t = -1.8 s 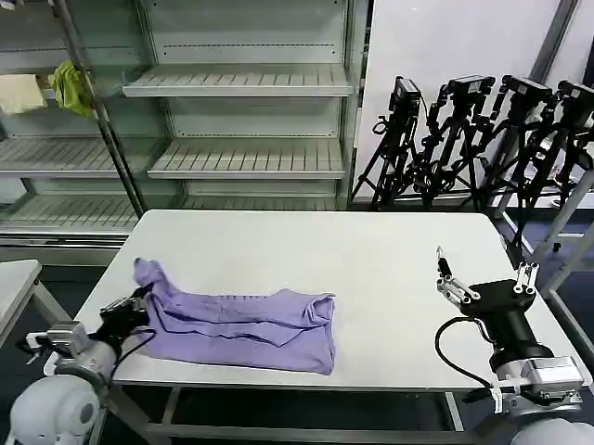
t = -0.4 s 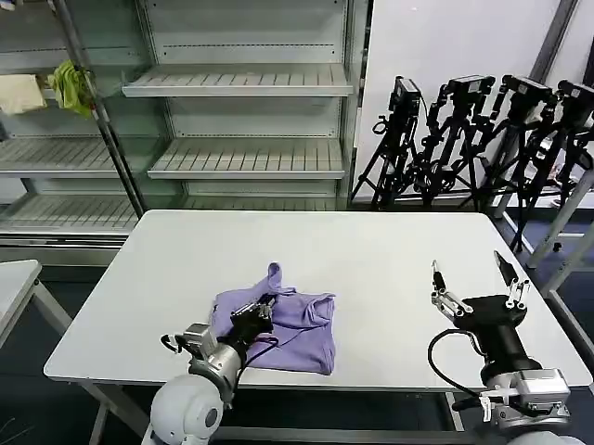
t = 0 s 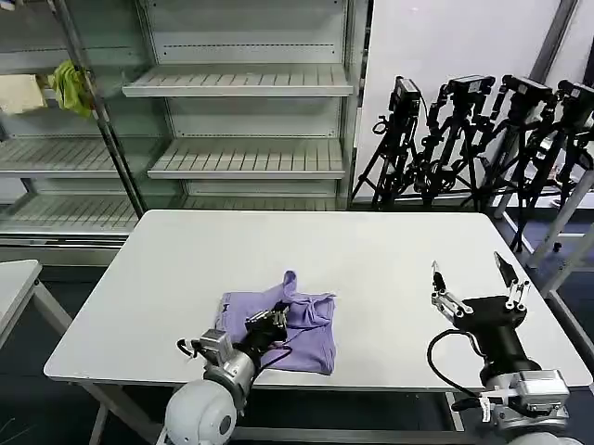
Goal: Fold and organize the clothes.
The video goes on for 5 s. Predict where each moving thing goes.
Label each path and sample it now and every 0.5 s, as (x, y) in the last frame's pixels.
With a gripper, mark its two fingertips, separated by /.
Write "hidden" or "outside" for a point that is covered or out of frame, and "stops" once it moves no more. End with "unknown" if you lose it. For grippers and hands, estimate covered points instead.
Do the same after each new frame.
purple printed shirt: (277, 330) (277, 331) (277, 331) (278, 331) (278, 331) (278, 331) (278, 331) (279, 331) (281, 330) (274, 327) (248, 319)
robot's left gripper: (288, 296)/(289, 296) (284, 296)/(314, 299) (285, 298)/(316, 302) (247, 287)/(279, 289) (211, 303)/(242, 300) (209, 316)/(239, 312) (216, 325)/(246, 320) (236, 323)/(236, 323) (236, 317)/(236, 317) (234, 316)/(234, 315) (213, 309)/(214, 309)
robot's right gripper: (437, 257)/(489, 248) (434, 258)/(486, 249) (430, 258)/(482, 249) (422, 256)/(474, 245) (416, 248)/(467, 237) stops

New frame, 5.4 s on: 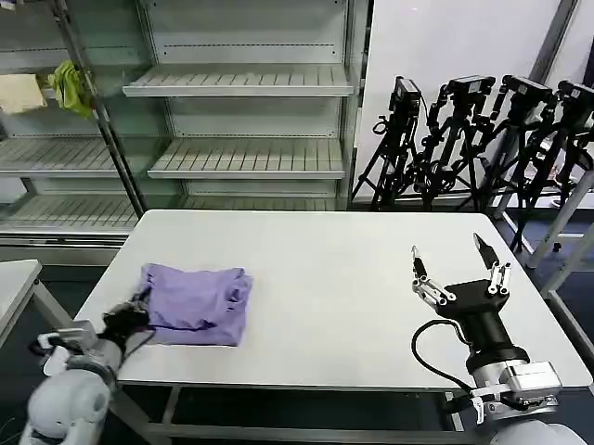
purple printed shirt: (194, 306) (139, 278) (172, 279) (210, 299) (237, 301) (265, 303) (265, 303) (265, 303) (265, 303) (265, 303) (272, 305)
robot's left gripper: (163, 293)/(163, 293) (110, 249)/(110, 249) (151, 239)/(151, 239) (246, 284)/(247, 284) (280, 289)/(310, 291) (304, 285)/(334, 286) (271, 267)/(304, 266) (219, 266)/(254, 263) (201, 273)/(237, 269) (197, 277)/(233, 272) (196, 279)/(231, 274)
robot's right gripper: (416, 243)/(468, 231) (423, 241)/(476, 231) (426, 245)/(478, 235) (433, 248)/(486, 239) (425, 256)/(476, 246) (415, 259)/(465, 249) (384, 260)/(430, 251) (330, 292)/(363, 292) (297, 309)/(328, 311) (307, 313)/(307, 313) (311, 311)/(311, 311)

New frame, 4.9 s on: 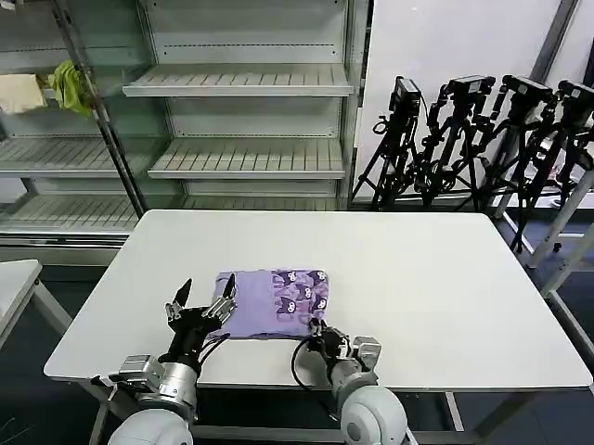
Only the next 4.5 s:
purple printed shirt: (267, 304) (289, 308) (327, 311) (334, 314) (340, 315) stops
robot's left gripper: (195, 279)/(231, 274) (200, 278)/(236, 274) (207, 275)/(242, 270) (211, 275)/(246, 270) (213, 278)/(249, 273) (214, 280)/(251, 278) (216, 285)/(254, 288) (215, 284)/(253, 287) (213, 281)/(251, 284) (211, 280)/(250, 283)
robot's right gripper: (309, 313)/(309, 313) (329, 308)/(329, 308) (370, 304)/(370, 304) (371, 303)/(406, 301) (381, 302)/(417, 297) (401, 289)/(441, 280) (424, 279)/(468, 267) (431, 273)/(477, 261) (428, 275)/(474, 262) (427, 280)/(471, 269)

